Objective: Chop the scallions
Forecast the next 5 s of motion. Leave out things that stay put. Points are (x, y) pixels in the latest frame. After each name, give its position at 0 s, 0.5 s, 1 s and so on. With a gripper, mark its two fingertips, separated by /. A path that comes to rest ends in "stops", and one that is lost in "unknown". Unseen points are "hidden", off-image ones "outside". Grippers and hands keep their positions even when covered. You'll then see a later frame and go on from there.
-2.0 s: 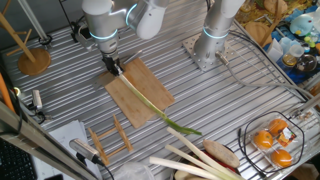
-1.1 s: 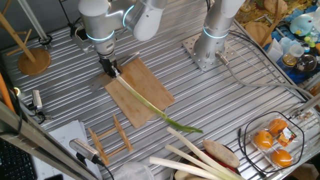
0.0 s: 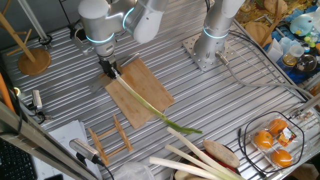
steel kitchen knife: (111, 74) (111, 73) (111, 73) (110, 75) (108, 76) (106, 78) (104, 80) (101, 82) (101, 82) (101, 82) (104, 80)
gripper: (113, 80)/(113, 80) (113, 79)/(113, 79) (114, 79)/(114, 79) (112, 80)/(112, 80) (110, 82)/(110, 82) (108, 83)/(108, 83) (106, 85)/(106, 85) (103, 87)/(103, 87) (103, 89)/(102, 89) (103, 88)/(103, 88) (106, 87)/(106, 87)

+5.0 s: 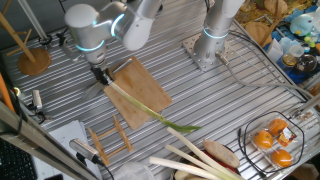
steel kitchen knife: (104, 80) (106, 79) (107, 78) (109, 76) (111, 74) (112, 73) (112, 73) (106, 77) stops
gripper: (107, 86)/(106, 86) (108, 85)/(108, 85) (110, 84)/(110, 84) (111, 83)/(111, 83) (113, 80)/(113, 80) (116, 78)/(116, 78) (114, 78)/(114, 78) (108, 82)/(108, 82) stops

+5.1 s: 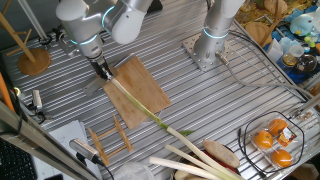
steel kitchen knife: (105, 76) (109, 74) (111, 73) (114, 72) (113, 72) (110, 74) (107, 76) (107, 76) (108, 73) (110, 71) (111, 70)
gripper: (108, 81)/(108, 81) (112, 80)/(112, 80) (114, 79)/(113, 79) (117, 78)/(116, 78) (117, 77)/(117, 77) (113, 79)/(113, 79) (111, 80)/(111, 80) (109, 81)/(109, 81) (109, 79)/(109, 79) (111, 76)/(111, 76) (113, 75)/(112, 74)

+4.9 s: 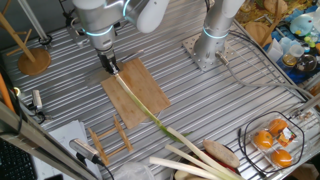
steel kitchen knife: (111, 70) (112, 69) (113, 69) (115, 68) stops

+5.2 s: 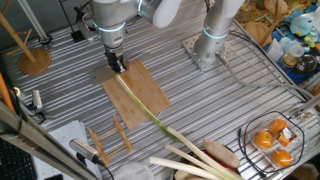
steel kitchen knife: (117, 69) (117, 75) (112, 89) (108, 97) (106, 99) (111, 92) (120, 82) (127, 80) (134, 79) (133, 74) (132, 75)
gripper: (118, 74)/(118, 74) (117, 80)/(117, 80) (113, 91)/(113, 90) (109, 101)/(108, 100) (108, 102)/(107, 101) (108, 98)/(108, 98) (122, 87)/(122, 87) (131, 88)/(131, 88) (133, 83)/(133, 83) (133, 79)/(133, 79) (133, 80)/(133, 79)

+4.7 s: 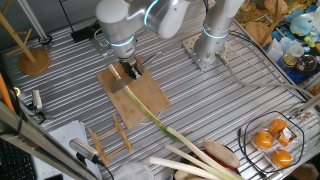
steel kitchen knife: (133, 74) (131, 75) (126, 75) (122, 74) (121, 74) (121, 76) (123, 79) stops
gripper: (134, 79)/(134, 79) (132, 80)/(132, 80) (125, 82)/(125, 81) (123, 77)/(123, 77) (123, 77)/(123, 77) (123, 82)/(123, 82) (124, 85)/(124, 85) stops

